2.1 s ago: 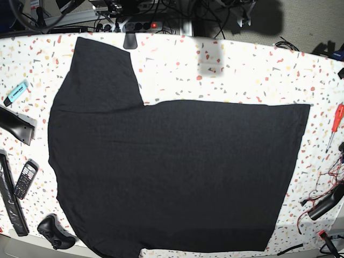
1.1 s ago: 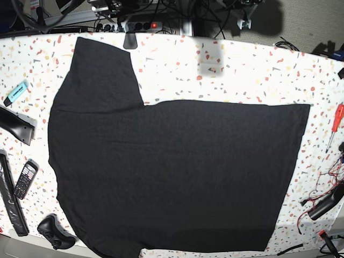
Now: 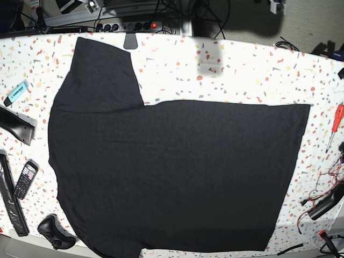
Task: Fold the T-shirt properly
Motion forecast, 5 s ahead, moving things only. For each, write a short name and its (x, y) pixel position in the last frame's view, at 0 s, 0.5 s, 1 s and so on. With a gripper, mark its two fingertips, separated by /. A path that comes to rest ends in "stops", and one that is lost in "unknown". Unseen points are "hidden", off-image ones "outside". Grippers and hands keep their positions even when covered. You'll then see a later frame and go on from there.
robot's left gripper: (269, 11)/(259, 10) (299, 26)/(288, 22) (319, 74)/(310, 65) (300, 110)/(293, 100) (290, 122)/(285, 113) (289, 122)/(286, 112) (284, 115)/(284, 115) (278, 116)/(278, 115) (277, 116)/(277, 115) stops
robot's right gripper: outside/(107, 2) (94, 11)/(90, 15) (70, 53)/(65, 58) (65, 74)/(60, 78) (61, 73)/(56, 77) (57, 73)/(52, 77) (57, 73)/(52, 78) (50, 79)/(39, 93) (68, 71)/(61, 84) (84, 81)/(78, 94) (83, 87)/(83, 88)

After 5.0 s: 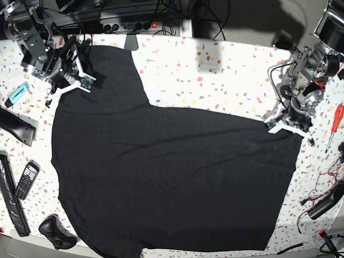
black T-shirt: (163, 171) (162, 162) (164, 146) (170, 132) (169, 148) (168, 154) (168, 154) (168, 154) (168, 154) (171, 147) (175, 133)
robot's left gripper: (276, 116)/(276, 115) (272, 102)/(272, 102) (291, 79)/(291, 79) (303, 75)/(302, 75) (305, 100)/(305, 100) (298, 117)/(298, 117) (303, 131)/(296, 125) (302, 142)/(297, 140) (283, 120)/(282, 120) (287, 101)/(287, 101) (293, 76)/(293, 76)
robot's right gripper: (84, 86)/(84, 87) (62, 89)/(61, 90) (52, 62)/(51, 62) (54, 46)/(53, 46) (40, 104)/(39, 104) (48, 118)/(48, 118) (51, 119)/(42, 124) (41, 130)/(39, 131) (53, 116)/(53, 116) (66, 87)/(66, 87) (41, 74)/(41, 74)

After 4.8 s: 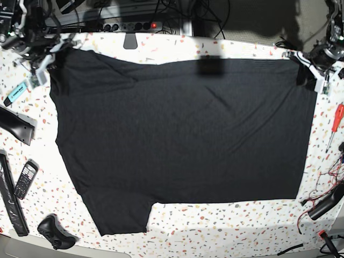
black T-shirt: (175, 134) (175, 132) (175, 132) (173, 125) (163, 118) stops
robot's left gripper: (294, 82)/(294, 82) (292, 79)/(292, 79) (290, 82)/(289, 81) (290, 81)/(290, 81) (293, 91)/(289, 89) (309, 156)/(300, 153) (294, 184)/(286, 184) (288, 179)/(279, 179) (269, 177)/(268, 177) (269, 178)/(269, 178) (272, 178)/(271, 178)
robot's right gripper: (57, 73)/(57, 73) (30, 84)/(30, 84) (72, 95)/(71, 95) (73, 57)/(73, 57) (60, 70)/(57, 71) (58, 113)/(52, 115) (61, 109)/(55, 111) (67, 103)/(61, 105) (67, 103)/(61, 105) (61, 139)/(50, 141) (57, 172)/(47, 172)

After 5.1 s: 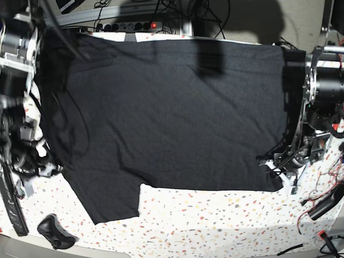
black T-shirt: (163, 118) (163, 118) (164, 118) (165, 119) (167, 120) (166, 117) (164, 101) (161, 92) stops
robot's left gripper: (272, 178)/(272, 178) (272, 178)/(272, 178) (272, 178)/(272, 178) (270, 175)/(270, 175) (278, 183)/(277, 183) (298, 172)/(297, 172) (307, 153)/(307, 153) (309, 128)/(309, 128) (315, 131)/(304, 130) stops
robot's right gripper: (59, 177)/(50, 176) (53, 167)/(44, 166) (60, 153)/(52, 151) (61, 159)/(60, 159) (62, 167)/(61, 167) (54, 152)/(54, 152) (29, 129)/(28, 129) (31, 106)/(30, 107) (63, 161)/(53, 162) (79, 173)/(70, 174) (76, 156)/(75, 156)

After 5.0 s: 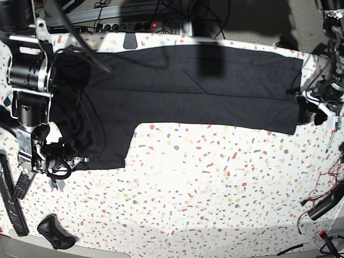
black T-shirt: (161, 92) (163, 90) (167, 88) (169, 87) (169, 87) (169, 87) (169, 87) (169, 87) (169, 88) (186, 89) (181, 90)
robot's left gripper: (313, 130)/(302, 129) (311, 130)/(299, 128) (310, 130)/(299, 129) (310, 130)/(299, 128) (310, 128)/(298, 127) (304, 114)/(293, 113) (317, 101)/(308, 102) (298, 98)/(290, 100) (285, 112)/(284, 113) (303, 117)/(302, 117) (281, 123)/(280, 123)
robot's right gripper: (76, 156)/(75, 156) (81, 168)/(81, 168) (109, 118)/(108, 119) (133, 84)/(133, 84) (145, 71)/(134, 81) (145, 77)/(134, 87) (145, 78)/(134, 87) (145, 78)/(134, 88) (144, 77)/(133, 87) (137, 87)/(125, 97) (126, 95)/(114, 105)

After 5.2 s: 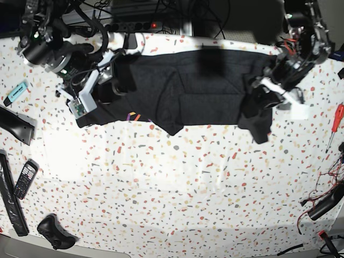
black T-shirt: (173, 90) (164, 90) (164, 90) (164, 90) (166, 91) (173, 92) (183, 94) (203, 92) (211, 92) (218, 91) (218, 90)
robot's left gripper: (247, 122)/(246, 122) (194, 123)/(183, 118) (208, 135)/(197, 130) (261, 137)/(250, 131) (261, 136)/(250, 131) (261, 136)/(250, 131) (262, 120)/(251, 115) (307, 125)/(295, 122) (313, 118)/(302, 115) (313, 118)/(302, 115) (306, 121)/(295, 119)
robot's right gripper: (126, 97)/(113, 107) (123, 102)/(110, 112) (59, 110)/(46, 113) (42, 100)/(33, 101) (75, 95)/(66, 96) (87, 113)/(85, 113) (122, 131)/(120, 131) (215, 110)/(213, 112) (249, 108)/(248, 110) (289, 100)/(284, 107) (290, 107)/(282, 121)

